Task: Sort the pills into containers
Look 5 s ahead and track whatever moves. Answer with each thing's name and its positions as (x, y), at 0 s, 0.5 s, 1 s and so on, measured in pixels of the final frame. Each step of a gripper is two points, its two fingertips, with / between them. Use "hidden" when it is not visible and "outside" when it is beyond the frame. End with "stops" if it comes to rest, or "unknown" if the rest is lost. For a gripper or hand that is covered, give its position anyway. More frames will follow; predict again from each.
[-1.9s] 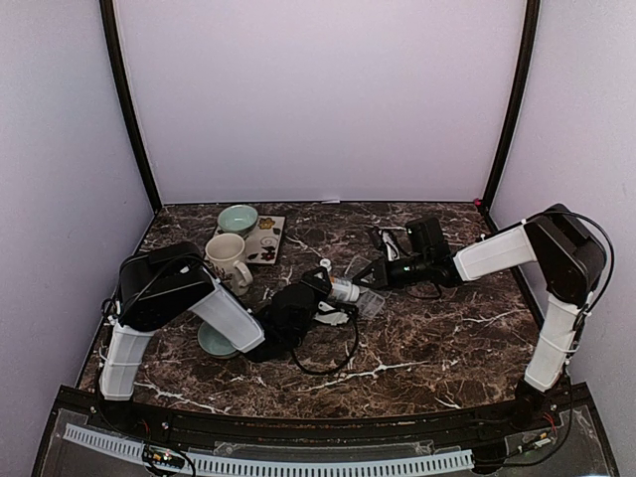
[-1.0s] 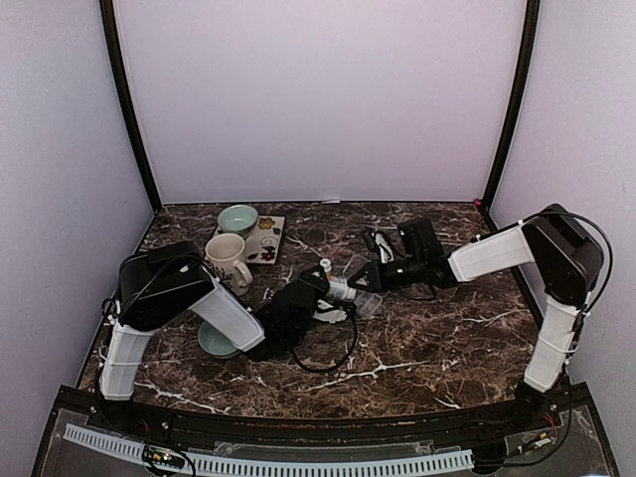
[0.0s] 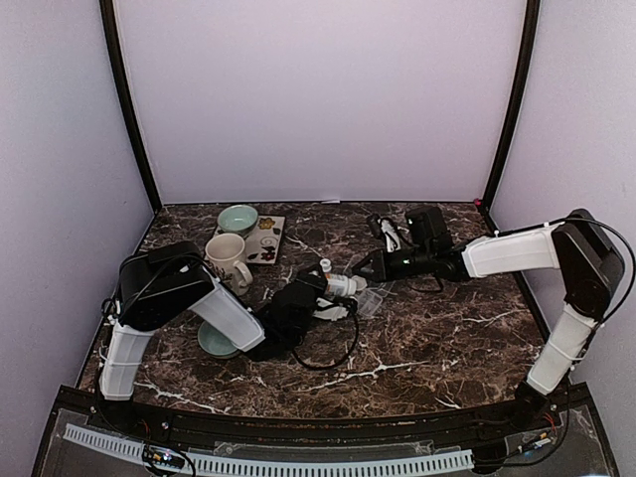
white pill bottle: (336, 284) (336, 278) (332, 272) (328, 266) (324, 261) (320, 259) (316, 258) stops
robot's left gripper: (318, 266)/(314, 280) (316, 262)/(314, 276) (311, 249)/(312, 266) (301, 249)/(306, 267) (298, 251)/(306, 271) (298, 256)/(308, 277) stops
robot's right gripper: (353, 271)/(354, 271) (356, 266)/(357, 266) (362, 252)/(366, 252) (373, 236)/(382, 236) (378, 231)/(385, 233) (375, 234)/(379, 238) (369, 239)/(371, 245) (357, 238)/(356, 246) (346, 238)/(345, 246) (335, 235)/(333, 242) (328, 240)/(328, 249)

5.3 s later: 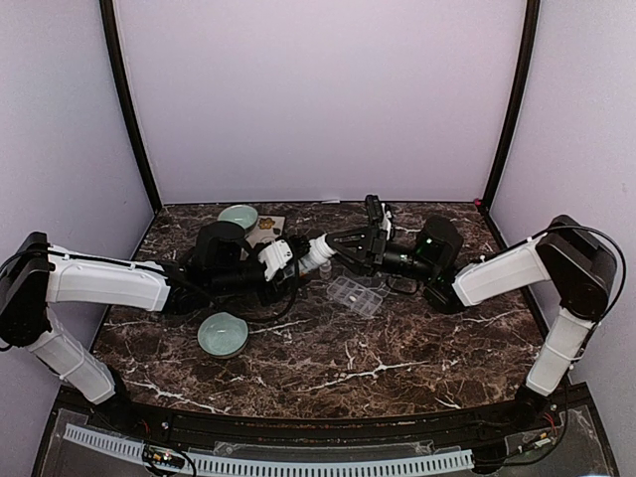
white pill bottle: (315, 254) (309, 259) (302, 265) (295, 271) (289, 274) (286, 274) (288, 253) (291, 236) (300, 244) (304, 249) (307, 250)
robot's left gripper: (300, 260)/(309, 280) (295, 263)/(303, 283) (290, 267)/(298, 286) (285, 272)/(293, 291) (280, 275)/(288, 294) (276, 279)/(284, 298) (282, 240)/(294, 259) (284, 240)/(295, 260) (291, 252)/(300, 271) (293, 258)/(302, 277) (300, 261)/(307, 281)
robot's right gripper: (326, 240)/(325, 249) (317, 243)/(319, 249) (308, 247)/(311, 252) (302, 254)/(306, 258) (299, 258)/(303, 260) (299, 266)/(306, 268) (307, 295)/(316, 298) (321, 274)/(332, 275) (326, 248)/(341, 249) (327, 250)/(344, 249) (322, 260)/(339, 250)

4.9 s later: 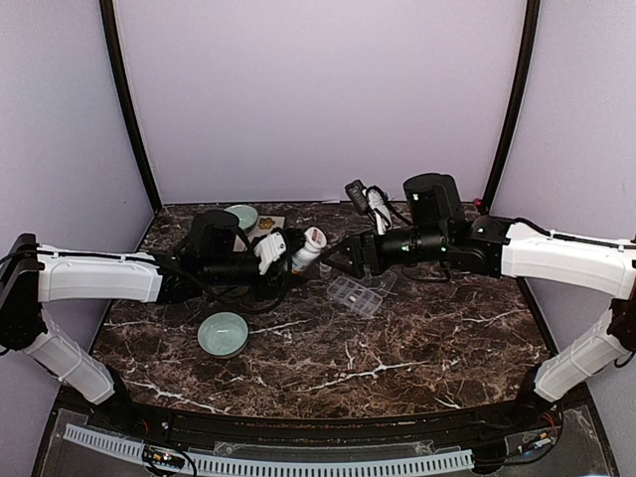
white pill bottle: (307, 249) (309, 256) (309, 257) (309, 259) (309, 260) (309, 261) (312, 263) (315, 265) stops
robot's left gripper: (300, 259)/(307, 279) (304, 266)/(310, 286) (306, 267)/(311, 288) (307, 270)/(311, 290) (307, 272)/(311, 292) (306, 274)/(310, 294) (305, 270)/(310, 293) (305, 262)/(311, 289) (308, 268)/(313, 295) (311, 272)/(314, 294) (311, 273)/(314, 295)
robot's right gripper: (322, 259)/(339, 250) (317, 251)/(335, 237) (311, 260)/(329, 245) (308, 258)/(325, 244) (308, 259)/(321, 248) (310, 259)/(320, 250) (310, 257)/(320, 249) (319, 260)/(330, 253) (321, 263)/(331, 256) stops

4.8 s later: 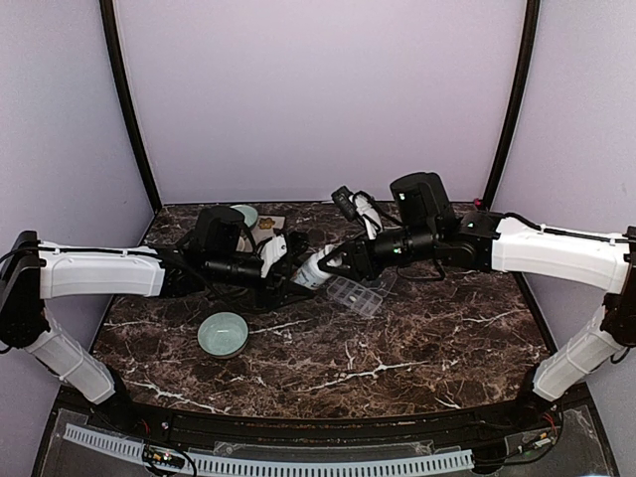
white pill bottle: (316, 268) (316, 267) (316, 265) (316, 261) (315, 256) (315, 253) (317, 256) stops
robot's left gripper: (311, 273)/(314, 295) (311, 270)/(315, 292) (309, 269)/(314, 291) (307, 262)/(313, 283) (309, 254)/(316, 275) (310, 257)/(316, 278) stops
robot's right gripper: (320, 265)/(329, 258) (320, 259)/(335, 250) (333, 248)/(347, 245) (351, 241)/(360, 255) (349, 234)/(350, 259) (335, 226)/(336, 251) (324, 233)/(328, 257) (321, 238)/(327, 261) stops

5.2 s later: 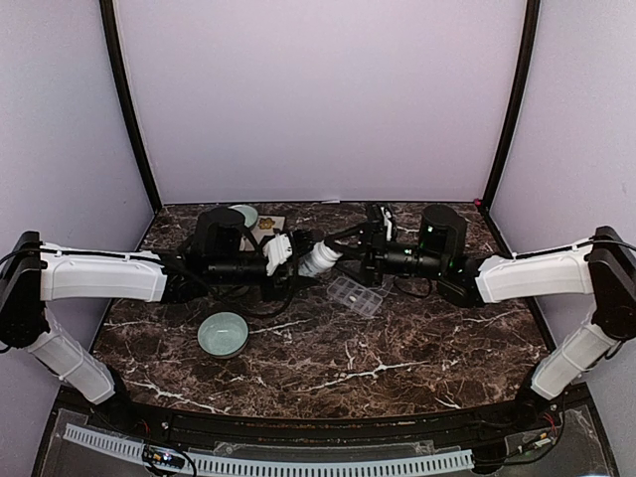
white pill bottle: (318, 260) (317, 267) (315, 270) (318, 266) (320, 263) (321, 258) (324, 248) stops
robot's left gripper: (312, 258)/(318, 281) (308, 264)/(314, 287) (306, 268)/(312, 290) (311, 263)/(317, 286) (315, 260)/(320, 283) (316, 252)/(322, 275) (317, 250)/(325, 271) stops
robot's right gripper: (325, 242)/(329, 262) (326, 252)/(329, 268) (323, 255)/(326, 272) (324, 251)/(329, 268) (329, 252)/(342, 262) (328, 254)/(352, 252) (324, 244)/(353, 233) (327, 248)/(357, 229) (330, 238)/(360, 217) (323, 238)/(351, 218) (323, 236)/(344, 222)

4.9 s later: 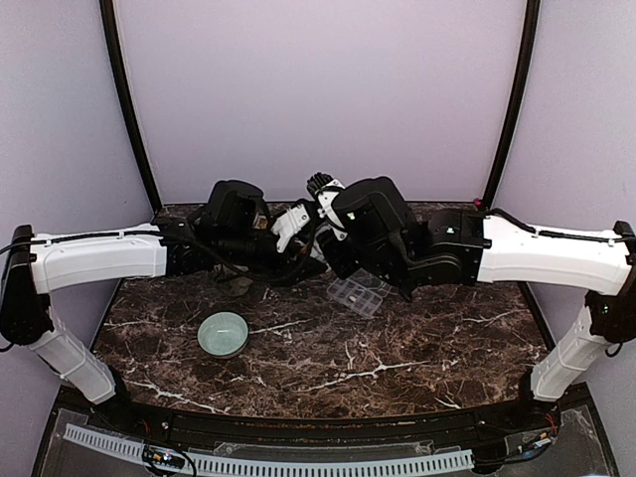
white pill bottle: (324, 245) (318, 248) (317, 251) (316, 254) (314, 256) (318, 247) (320, 232) (317, 231) (318, 234) (321, 239) (323, 244)
robot's left gripper: (316, 249)/(325, 269) (310, 252)/(319, 272) (307, 255)/(317, 275) (304, 258)/(314, 277) (304, 260)/(314, 279) (308, 251)/(319, 270) (310, 239)/(321, 259) (304, 238)/(316, 259) (307, 235)/(318, 258) (311, 237)/(322, 261) (313, 241)/(323, 264)
robot's right gripper: (323, 236)/(344, 222) (324, 231)/(335, 224) (323, 234)/(332, 228) (321, 237)/(329, 232) (318, 242)/(338, 231) (325, 236)/(355, 222) (331, 238)/(367, 223) (362, 230)/(404, 221) (371, 196)/(404, 206) (349, 200)/(371, 211) (336, 206)/(357, 217)

